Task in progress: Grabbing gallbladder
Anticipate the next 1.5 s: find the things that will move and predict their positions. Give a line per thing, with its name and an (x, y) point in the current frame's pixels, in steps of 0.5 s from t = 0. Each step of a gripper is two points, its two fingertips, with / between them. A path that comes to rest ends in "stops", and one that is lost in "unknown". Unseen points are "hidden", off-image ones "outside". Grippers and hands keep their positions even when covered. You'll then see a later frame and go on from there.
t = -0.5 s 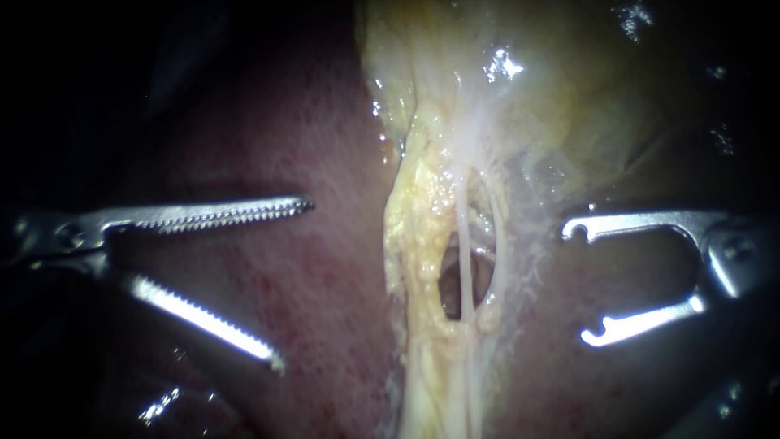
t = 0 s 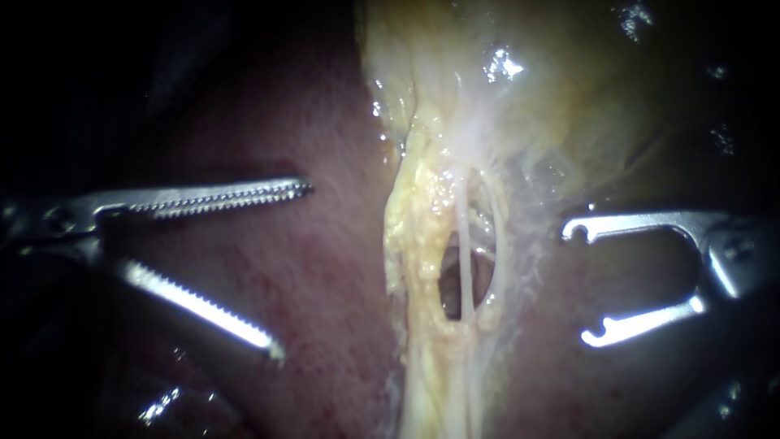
left gripper: (311, 185)/(283, 356) (340, 139)/(336, 279) (414, 137)/(425, 230) (419, 152)/(428, 205)

